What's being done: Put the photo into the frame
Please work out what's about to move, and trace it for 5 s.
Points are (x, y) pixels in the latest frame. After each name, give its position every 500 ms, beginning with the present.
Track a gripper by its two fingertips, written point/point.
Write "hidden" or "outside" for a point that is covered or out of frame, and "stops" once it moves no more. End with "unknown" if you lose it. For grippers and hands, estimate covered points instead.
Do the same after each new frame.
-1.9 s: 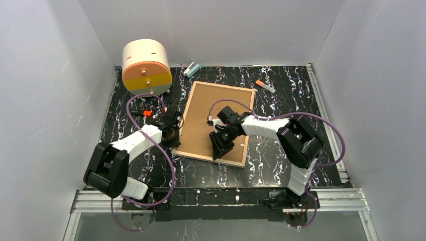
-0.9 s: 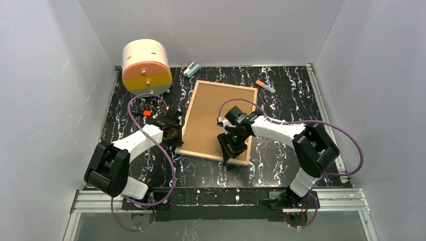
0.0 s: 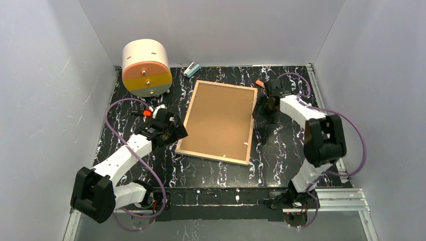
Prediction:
wooden picture frame: (219, 122) (220, 123) (222, 124) (223, 125) (225, 126) (226, 127) (226, 133) (227, 138) (226, 138) (225, 137) (222, 131)
robot's left gripper: (169, 141)/(185, 134) (172, 142)/(188, 134) (170, 150)/(186, 142) (176, 158)/(188, 149) (180, 135)/(188, 131) (178, 133)/(189, 129) (163, 124)/(182, 120) (185, 126)/(196, 125) (194, 126)/(198, 127) (193, 124)/(195, 124) (189, 111)/(192, 112)
robot's right gripper: (254, 117)/(266, 122) (252, 115)/(258, 117) (255, 122)/(257, 123) (256, 151)/(258, 153) (253, 148)/(254, 150) (252, 147)/(253, 149) (256, 141)/(266, 145) (240, 114)/(250, 118) (229, 120)/(238, 123) (225, 120)/(234, 124) (204, 91)/(214, 98)

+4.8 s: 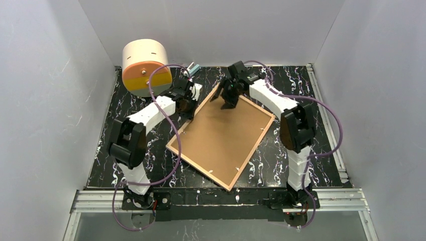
robot's left gripper: (190, 117)/(193, 118) (190, 98)/(193, 100) (196, 99)/(197, 99) (191, 111)/(200, 115) (189, 116)/(199, 118) (191, 118)/(196, 118) (189, 124)/(193, 124) (190, 142)/(194, 142) (175, 136)/(188, 132) (169, 152)/(181, 145) (172, 157)/(183, 149)
robot's right gripper: (211, 101)/(221, 108) (204, 86)/(215, 93) (209, 89)/(211, 90) (216, 108)/(223, 111) (248, 124)/(261, 129) (255, 138)/(263, 142) (257, 137)/(260, 138) (255, 112)/(260, 114) (220, 110)/(231, 111) (193, 132)/(201, 132) (190, 137)/(198, 136)

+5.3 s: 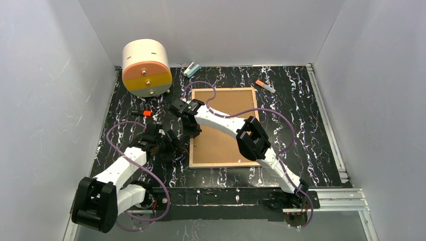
wooden picture frame: (226, 127) (225, 125) (223, 122) (222, 120) (217, 113) (216, 107) (225, 110) (233, 113) (238, 113) (247, 116) (242, 119)
robot's left gripper: (176, 157)/(186, 149) (183, 154)/(193, 147) (190, 143)/(196, 136) (194, 137)/(195, 134) (190, 121)/(192, 119) (185, 91)/(188, 91) (212, 102)/(216, 104) (216, 104)/(220, 107) (219, 106)/(231, 115) (228, 92)/(245, 103) (195, 98)/(215, 96)
robot's right gripper: (191, 137)/(194, 136) (189, 136)/(192, 135) (186, 127)/(189, 127) (188, 124)/(191, 124) (187, 101)/(201, 105) (219, 70)/(234, 78) (219, 71)/(236, 81) (233, 80)/(243, 87) (240, 87)/(249, 92) (253, 94)/(259, 97) (254, 99)/(258, 101)

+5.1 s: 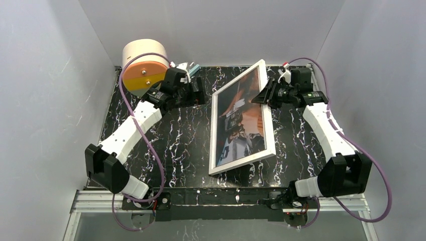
wooden picture frame: (241, 120) (232, 125) (226, 134) (225, 140) (226, 141) (225, 142) (223, 141) (220, 136) stops
robot's left gripper: (189, 103)/(209, 99) (175, 121)/(192, 115) (175, 137)/(191, 129) (177, 124)/(193, 118) (167, 144)/(185, 138) (177, 162)/(194, 154) (190, 135)/(205, 127) (196, 113)/(210, 107) (182, 113)/(200, 110) (161, 140)/(180, 133) (170, 153)/(187, 143)
robot's right gripper: (252, 100)/(256, 103) (244, 106)/(248, 109) (244, 123)/(248, 127) (245, 130)/(254, 139) (256, 137)/(270, 146) (251, 135)/(264, 145) (248, 142)/(258, 153) (230, 150)/(242, 161) (234, 148)/(248, 155) (252, 113)/(268, 120) (255, 109)/(268, 116)

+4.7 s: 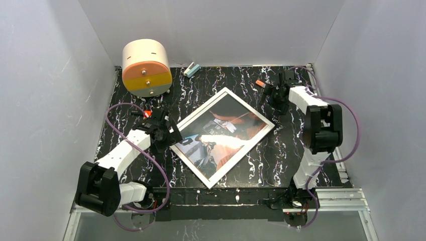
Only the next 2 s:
wooden picture frame: (218, 134) (218, 135) (222, 129) stops
robot's left gripper: (163, 151)/(181, 142) (173, 151)/(190, 141) (174, 130)/(191, 123) (172, 115)/(189, 110) (149, 103)/(170, 96)
robot's right gripper: (258, 107)/(273, 114) (252, 112)/(265, 120) (257, 123)/(269, 132) (258, 123)/(272, 131) (291, 100)/(309, 110)

